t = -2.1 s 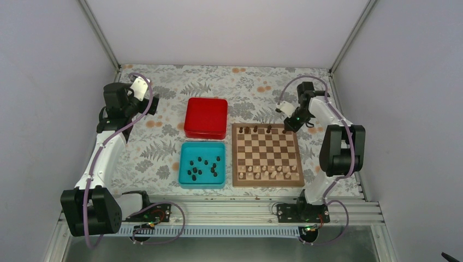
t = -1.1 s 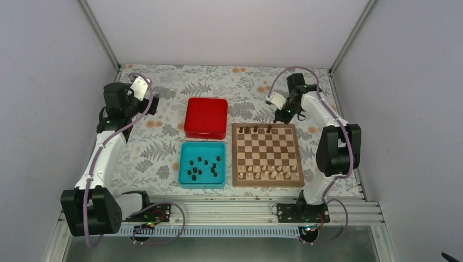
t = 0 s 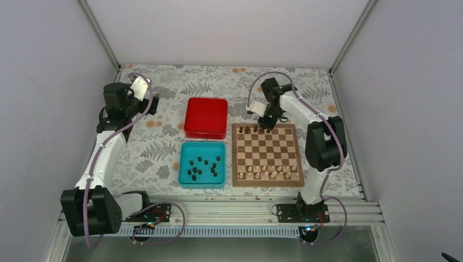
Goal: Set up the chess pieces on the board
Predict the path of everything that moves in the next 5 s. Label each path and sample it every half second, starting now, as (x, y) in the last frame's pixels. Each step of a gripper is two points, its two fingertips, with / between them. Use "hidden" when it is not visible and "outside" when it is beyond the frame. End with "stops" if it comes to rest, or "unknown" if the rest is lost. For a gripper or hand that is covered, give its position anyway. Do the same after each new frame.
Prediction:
dark chess piece: (195, 170) (195, 170) (195, 170) (195, 170) (195, 170) (195, 170) (195, 170) (195, 170) (195, 170) hidden (283, 117)
robot's right gripper: (262, 128)/(263, 126) (262, 129)/(263, 128) (262, 129)/(263, 127) (262, 129)/(263, 127) (261, 130)/(264, 124) (235, 121)/(239, 110) (200, 158)/(199, 147) (196, 169)/(194, 161) (196, 172)/(195, 167) (196, 162)/(196, 161) (267, 99)/(268, 98)

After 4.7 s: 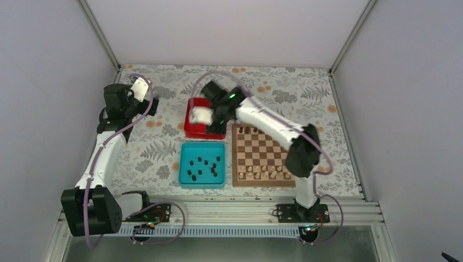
dark chess piece: hidden (283, 117) (279, 129) (278, 128) (281, 128) stops
robot's right gripper: (210, 131)/(210, 129) (283, 116)/(285, 115) (280, 127)/(281, 126) (279, 126)/(280, 125) (282, 127)/(283, 126) (282, 129)/(283, 128) (282, 131)/(285, 128) (267, 120)/(272, 111) (208, 158)/(207, 147) (194, 179)/(192, 170) (194, 180)/(192, 173)

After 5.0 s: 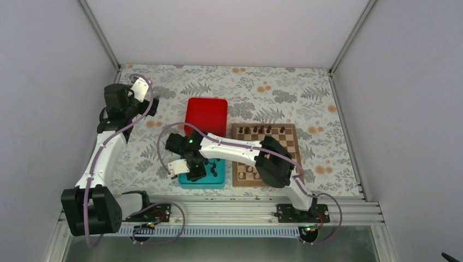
dark chess piece: (194, 177) (208, 154) (222, 132) (242, 112) (275, 119) (276, 127) stops
robot's right gripper: (194, 180)/(192, 173) (193, 178)/(193, 175) (196, 162)/(196, 161) (244, 107)/(244, 106) (280, 118)/(280, 117) (277, 125)/(277, 124) (276, 126)/(277, 125) (276, 127)/(276, 126) (275, 128)/(278, 124) (255, 113)/(260, 103) (211, 153)/(211, 141)

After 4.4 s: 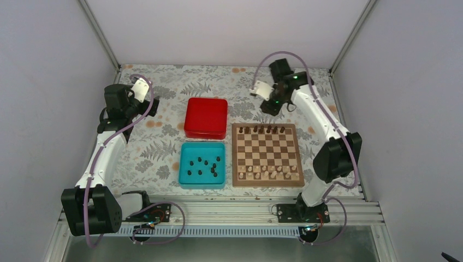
dark chess piece: (212, 170) (212, 170) (212, 170) (212, 170) (212, 170) hidden hidden hidden hidden (293, 132) (290, 131)
robot's right gripper: (263, 112)/(268, 102) (213, 149)/(213, 136) (211, 171)/(209, 161) (212, 171)/(211, 162) (213, 171)/(212, 165) (213, 171)/(212, 166) (213, 170)/(212, 168) (210, 161)/(210, 159) (248, 120)/(248, 118) (297, 128)/(299, 126) (290, 132)/(292, 130)

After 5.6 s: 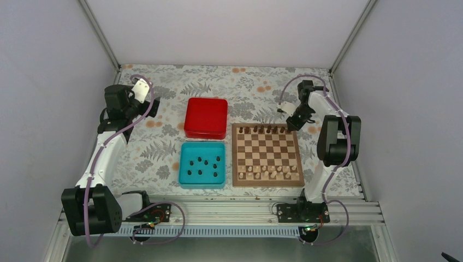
robot's right gripper: (290, 130)/(291, 128) (288, 131)/(293, 126) (290, 118)/(297, 110) (229, 147)/(230, 135) (195, 163)/(194, 153) (193, 166)/(192, 157) (192, 167)/(191, 159) (191, 165)/(191, 162) (192, 160)/(192, 158) (229, 127)/(230, 125) (238, 136)/(238, 135)

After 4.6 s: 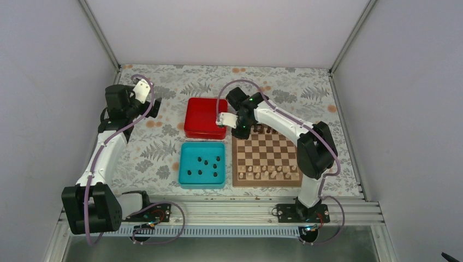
robot's right gripper: (236, 136)/(237, 134) (239, 136)/(240, 135) (241, 135)/(242, 134) (241, 136)/(241, 135) (240, 138)/(241, 135) (227, 128)/(228, 122) (200, 160)/(199, 154) (201, 162)/(201, 155) (200, 161)/(199, 155) (199, 159)/(199, 157) (220, 122)/(220, 120)

